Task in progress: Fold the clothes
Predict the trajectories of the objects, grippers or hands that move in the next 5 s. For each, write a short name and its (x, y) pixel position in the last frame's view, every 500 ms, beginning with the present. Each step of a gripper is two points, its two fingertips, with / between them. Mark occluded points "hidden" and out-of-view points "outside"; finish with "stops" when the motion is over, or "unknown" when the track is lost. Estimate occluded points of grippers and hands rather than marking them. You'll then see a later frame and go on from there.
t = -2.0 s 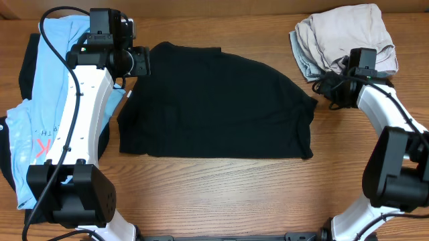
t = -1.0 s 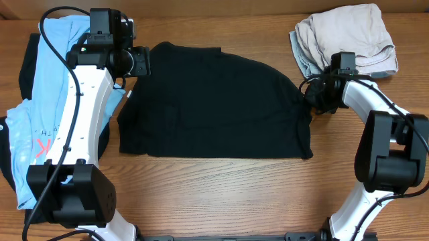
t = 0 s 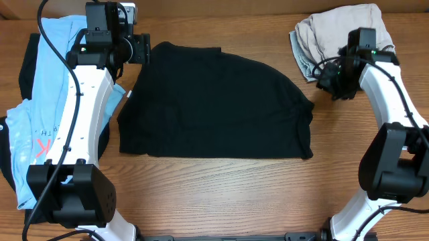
black T-shirt: (212, 107) (212, 107) (212, 107) (212, 107) (212, 107) (220, 104) (220, 104) (221, 105) (221, 105) (221, 115) (221, 123)
robot's left gripper: (126, 44)/(148, 45) (133, 60)/(153, 60) (136, 61)/(156, 62) (136, 63)/(156, 63) (135, 61)/(156, 62) (136, 50)/(158, 52) (151, 39)/(170, 42) (172, 41)/(189, 45) (173, 67)/(187, 70) (168, 106)/(182, 108) (168, 61)/(187, 67)
robot's right gripper: (317, 86)/(329, 92) (309, 102)/(317, 108) (308, 104)/(315, 108) (309, 101)/(310, 102) (318, 95)/(318, 95) (333, 76)/(333, 76) stops

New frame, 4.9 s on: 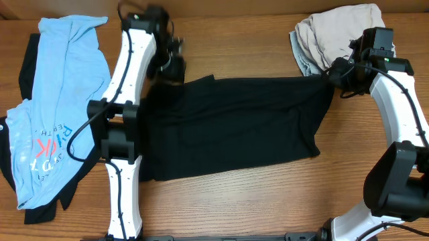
black T-shirt: (221, 123) (221, 123) (221, 123) (224, 116) (218, 128) (219, 137) stops
robot's left gripper: (167, 74)/(184, 77) (185, 65)/(200, 75) (186, 82)/(191, 86) (178, 65)/(178, 65) (190, 105)/(191, 105) (180, 126)/(189, 129) (190, 84)/(214, 98) (164, 94)/(187, 100) (169, 104)/(187, 107) (177, 105)/(186, 107) (187, 107)/(187, 107)

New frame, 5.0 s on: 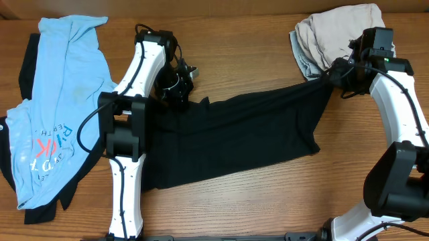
black T-shirt: (219, 137) (219, 137) (219, 136) (219, 132) (220, 118) (217, 97) (217, 92) (217, 91) (206, 112) (188, 148) (202, 193)
robot's left gripper: (187, 107)/(187, 107) (171, 104)/(184, 106) (178, 107)/(179, 107) (180, 79)/(181, 79) (177, 43)/(177, 43) (164, 17)/(164, 17) (161, 36)/(161, 36) (160, 31)/(160, 31) (131, 15)/(131, 15) outside outside
robot's right gripper: (334, 79)/(334, 79) (334, 79)/(334, 79) (334, 79)/(334, 79) (334, 79)/(334, 79) (333, 68)/(333, 68) (338, 43)/(338, 43) (335, 55)/(335, 55) (340, 48)/(340, 48) (371, 37)/(371, 37) outside outside

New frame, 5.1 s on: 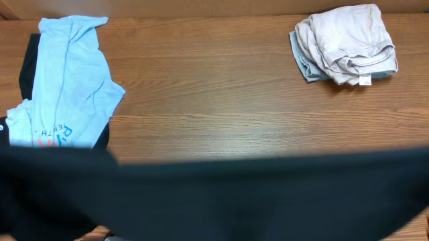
black T-shirt: (206, 202) (211, 127) (204, 103) (209, 116) (211, 123) stops
robot's left gripper: outside (59, 37)/(59, 37) (104, 16)/(105, 16) (118, 60)/(118, 60) (135, 92)/(135, 92) (134, 114)/(148, 114) (121, 107)/(153, 108) (99, 63)/(144, 62) (124, 144)/(164, 136) (151, 201)/(184, 188) (163, 184)/(195, 178)
robot's right gripper: outside (366, 51)/(366, 51) (317, 33)/(317, 33) (313, 56)/(314, 56) (309, 80)/(309, 80) (307, 92)/(311, 93) (302, 96)/(318, 101) (335, 70)/(360, 76) (335, 112)/(358, 122) (326, 115)/(347, 126) (327, 112)/(348, 122)

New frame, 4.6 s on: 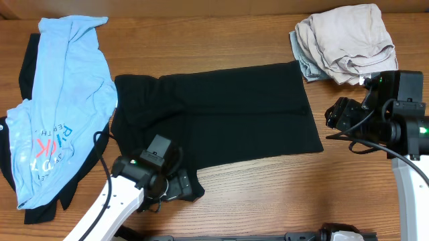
robot's left gripper: (153, 202)/(186, 189) (160, 183)/(190, 178) (162, 184)/(186, 180) (168, 198)/(184, 193) (175, 196)/(175, 196) (172, 187)/(173, 187) (162, 175)/(163, 175) (160, 166)/(161, 166) (159, 164)/(159, 164) (149, 159)/(150, 159) (148, 133)/(148, 133)
robot's right gripper: (326, 114)/(347, 125) (327, 111)/(348, 122) (326, 109)/(347, 119) (323, 109)/(344, 119) (323, 108)/(344, 118) (317, 119)/(336, 128) (308, 147)/(321, 155) (307, 149)/(320, 159) (313, 160)/(313, 160) (318, 169)/(318, 169) (321, 135)/(321, 135)

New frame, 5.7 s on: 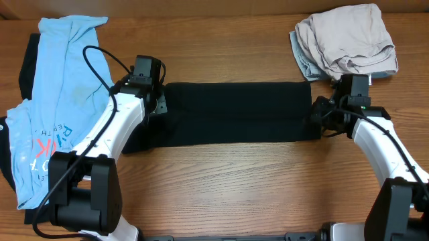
black T-shirt: (214, 114) (214, 114) (214, 114) (214, 114) (228, 114) (230, 114) (220, 114) (220, 114) (220, 114) (223, 114) (226, 114)
robot's left gripper: (143, 107)/(153, 105) (112, 106)/(143, 96) (105, 96)/(138, 90) (105, 97)/(138, 91) (105, 98)/(138, 92) (105, 100)/(138, 94) (106, 100)/(139, 95) (132, 104)/(160, 106) (150, 111)/(173, 113) (172, 110)/(184, 114) (174, 117)/(174, 118)
robot's right gripper: (310, 111)/(317, 115) (301, 109)/(328, 121) (290, 106)/(314, 114) (303, 116)/(307, 117) (338, 109)/(339, 110) (275, 95)/(279, 95) (226, 101)/(251, 99) (258, 80)/(286, 84) (260, 81)/(290, 84) (263, 81)/(286, 84) (270, 107)/(270, 107)

